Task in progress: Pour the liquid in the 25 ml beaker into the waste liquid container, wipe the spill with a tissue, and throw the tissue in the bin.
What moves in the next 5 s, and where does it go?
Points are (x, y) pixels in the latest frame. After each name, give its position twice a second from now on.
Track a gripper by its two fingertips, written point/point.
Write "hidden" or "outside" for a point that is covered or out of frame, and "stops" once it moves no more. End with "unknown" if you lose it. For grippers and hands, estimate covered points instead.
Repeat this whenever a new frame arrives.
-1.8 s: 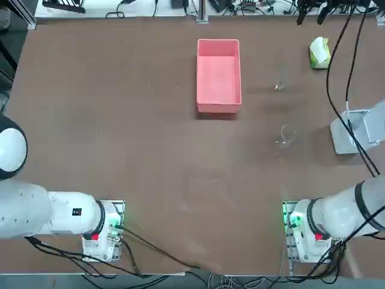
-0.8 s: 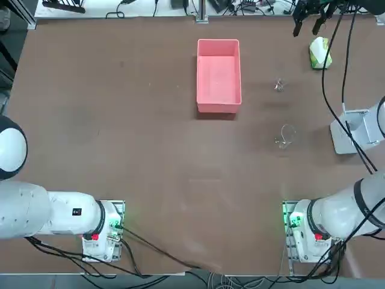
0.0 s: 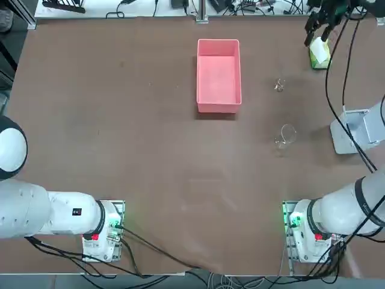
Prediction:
right gripper: (307, 46)/(323, 41) (304, 56)/(316, 48) (305, 66)/(312, 55) (304, 75)/(306, 62) (300, 84)/(299, 70) (294, 93)/(293, 79) (293, 96)/(292, 82) (291, 96)/(290, 81) (289, 93)/(287, 78) (287, 93)/(285, 78) (285, 94)/(283, 78)

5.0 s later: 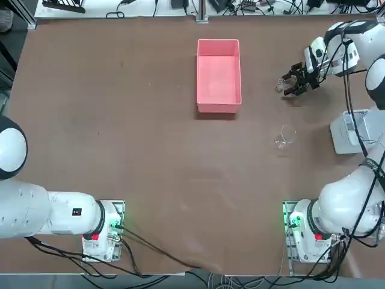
small glass beaker: (280, 85) (280, 85) (280, 85) (280, 85) (280, 85) (280, 85) (280, 85) (280, 84) (280, 82) (280, 75) (277, 63)
right gripper: (285, 94)/(283, 78) (282, 94)/(281, 78) (281, 94)/(279, 78) (280, 94)/(279, 78) (278, 93)/(277, 78) (276, 92)/(275, 80) (276, 91)/(275, 81) (276, 90)/(275, 81) (277, 89)/(275, 79) (277, 81)/(276, 70) (274, 70)/(273, 59)

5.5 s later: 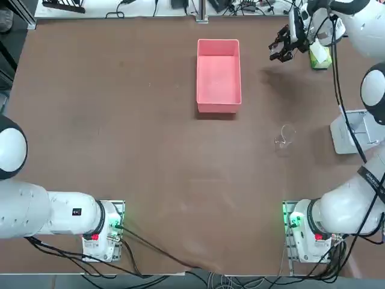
small glass beaker: (274, 52) (267, 46) (259, 43) (250, 41) (246, 43) (246, 44) (247, 45) (248, 46) (248, 46) (246, 46) (242, 46)
right gripper: (271, 58)/(269, 48) (263, 53)/(262, 42) (255, 50)/(254, 39) (248, 48)/(247, 38) (243, 50)/(243, 39) (244, 52)/(244, 41) (245, 54)/(245, 42) (246, 55)/(246, 43) (246, 55)/(246, 43) (244, 55)/(244, 43) (239, 55)/(239, 43)

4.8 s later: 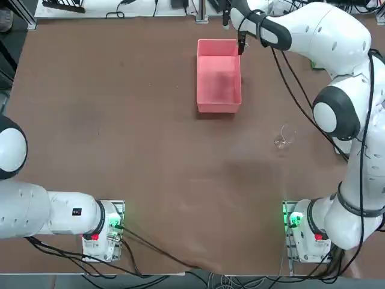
small glass beaker: (242, 45) (241, 46) (240, 48) (239, 49) (239, 49) (238, 50) (238, 54) (238, 57) (238, 59) stops
right gripper: (240, 54)/(240, 42) (239, 55)/(239, 43) (239, 57)/(239, 45) (238, 58)/(238, 46) (238, 58)/(238, 46) (237, 59)/(238, 47) (236, 62)/(238, 50) (237, 64)/(238, 52) (238, 67)/(238, 55) stops

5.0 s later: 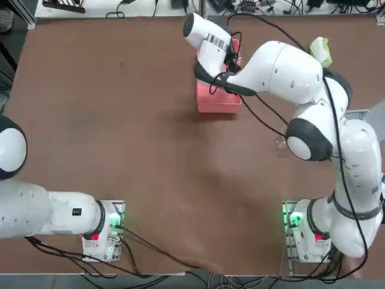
small glass beaker: (238, 60) (241, 53) (254, 43) (271, 35) (285, 27) (293, 28) (286, 35) (279, 44) (280, 57) (279, 67) (279, 72)
right gripper: (238, 68)/(237, 56) (241, 61)/(241, 49) (252, 52)/(253, 39) (268, 43)/(269, 32) (285, 34)/(284, 23) (293, 34)/(289, 24) (285, 41)/(281, 31) (277, 49)/(274, 40) (279, 61)/(275, 53) (277, 72)/(274, 63) (278, 77)/(275, 68)

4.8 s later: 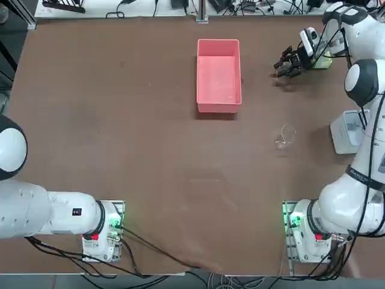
right gripper: (277, 75)/(274, 66) (278, 79)/(276, 70) (278, 82)/(275, 70) (279, 85)/(275, 71) (280, 86)/(276, 70) (289, 82)/(285, 66) (308, 73)/(304, 57) (324, 62)/(322, 46) (323, 50)/(325, 35) (316, 46)/(324, 34) (314, 49)/(324, 41)

